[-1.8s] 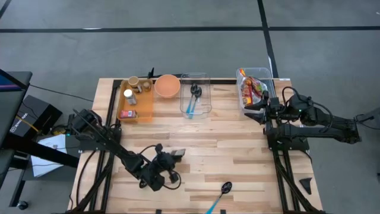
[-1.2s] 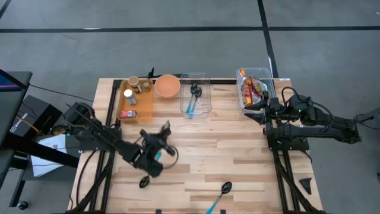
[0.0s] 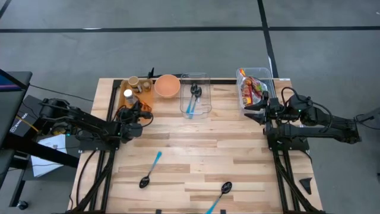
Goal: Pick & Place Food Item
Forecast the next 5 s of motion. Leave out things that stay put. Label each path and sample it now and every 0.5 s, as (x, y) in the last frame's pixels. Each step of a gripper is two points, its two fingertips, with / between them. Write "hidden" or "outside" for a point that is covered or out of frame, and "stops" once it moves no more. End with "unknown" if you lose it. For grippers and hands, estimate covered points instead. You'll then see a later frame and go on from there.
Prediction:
robot's left gripper: (139, 101)/(139, 101) (140, 103)/(140, 103) (138, 101)/(138, 101) (138, 101)/(138, 101) (140, 102)/(140, 102) (142, 104)/(142, 104) (141, 104)/(142, 104) (136, 102)/(142, 103) (142, 103)/(148, 104) (156, 115)/(156, 116) (153, 118)/(153, 118)

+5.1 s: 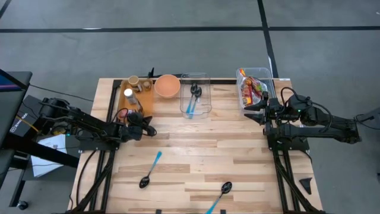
black spoon with blue handle: (151, 170) (151, 170) (151, 170) (151, 170) (151, 170) (151, 170) (151, 170) (151, 170) (151, 170) (163, 162) (179, 153)
robot's left gripper: (152, 116)/(152, 116) (153, 120)/(153, 120) (160, 131)/(160, 131) (163, 142)/(163, 142) (162, 159)/(161, 161) (171, 164)/(168, 171) (151, 166)/(147, 174) (148, 165)/(153, 169) (148, 170)/(151, 173) (148, 171)/(150, 173) (169, 169)/(169, 169)

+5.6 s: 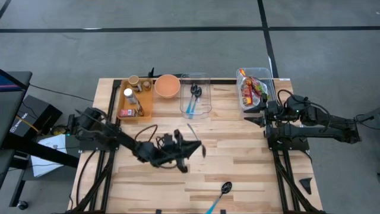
black spoon with blue handle: (198, 141) (203, 118) (204, 120) (203, 121) (202, 125) (201, 127) (201, 128) (200, 130) (206, 129) (225, 99) (216, 87)
robot's left gripper: (201, 144)/(201, 144) (207, 118)/(207, 118) (209, 122)/(209, 122) (208, 124)/(208, 125) (207, 129)/(207, 129) (207, 130)/(207, 131) (207, 130)/(207, 130) (207, 132)/(207, 133) (211, 137)/(210, 139) (214, 146)/(214, 149) (202, 153)/(202, 156)
robot's right gripper: (243, 118)/(243, 112) (240, 130)/(239, 124) (225, 134)/(226, 128) (210, 127)/(214, 120) (202, 130)/(209, 122) (208, 143)/(215, 138) (210, 144)/(218, 138) (216, 143)/(216, 143) (223, 142)/(223, 141) (234, 103)/(234, 103) (228, 78)/(229, 78)

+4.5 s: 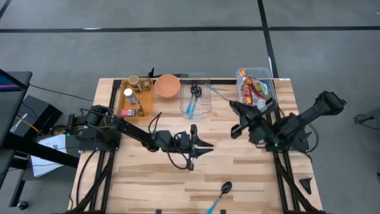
black spoon with blue handle: (225, 99) (216, 87) (207, 77) (198, 81) (194, 92) (193, 98) stops
robot's left gripper: (214, 146)/(214, 149) (202, 153)/(202, 156) (186, 168)/(185, 171) stops
robot's right gripper: (234, 103)/(234, 103) (228, 78)/(229, 78) (208, 64)/(208, 64) (203, 65)/(203, 65) (198, 78)/(198, 78) (205, 78)/(206, 78) (203, 84)/(203, 84) (201, 87)/(202, 87) (200, 88)/(200, 88) (199, 87)/(200, 87) (197, 86)/(200, 85)

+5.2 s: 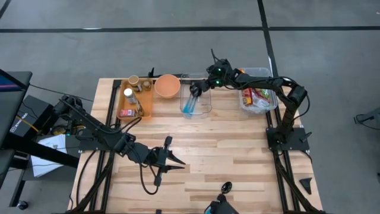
black spoon with blue handle: (219, 199) (219, 199) (219, 199) (219, 199) (219, 199) (219, 199) (219, 199) (215, 198) (203, 169) (202, 155) (204, 149)
robot's right gripper: (196, 85)/(199, 84) (194, 86)/(196, 83) (210, 104)/(209, 100) (232, 131)/(234, 124) (238, 158)/(240, 149) (236, 188)/(233, 179) (224, 199)/(220, 191) (218, 198)/(214, 190) (205, 168)/(202, 161) (204, 153)/(202, 146) (209, 142)/(208, 136)

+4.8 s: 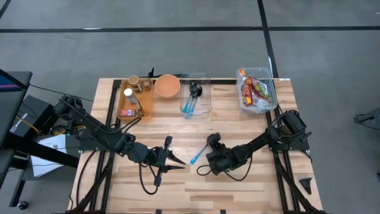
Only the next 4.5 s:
black spoon with blue handle: (204, 149) (204, 149) (204, 149) (204, 149) (204, 149) (204, 149) (203, 148) (204, 145) (208, 148) (218, 152)
robot's left gripper: (186, 165)/(185, 168) (186, 165)/(185, 168) (186, 161)/(185, 164) (174, 110)/(175, 113) (176, 95)/(178, 97) (178, 99)/(179, 102) (178, 102)/(179, 104) (178, 105)/(179, 108) (178, 113)/(179, 116) (178, 113)/(179, 116)
robot's right gripper: (210, 144)/(208, 138) (208, 143)/(211, 135) (207, 140)/(213, 139) (202, 144)/(208, 146) (203, 145)/(208, 148) (203, 147)/(207, 149) (203, 145)/(206, 146) (205, 141)/(207, 141) (210, 143)/(211, 143) (216, 149)/(216, 149)

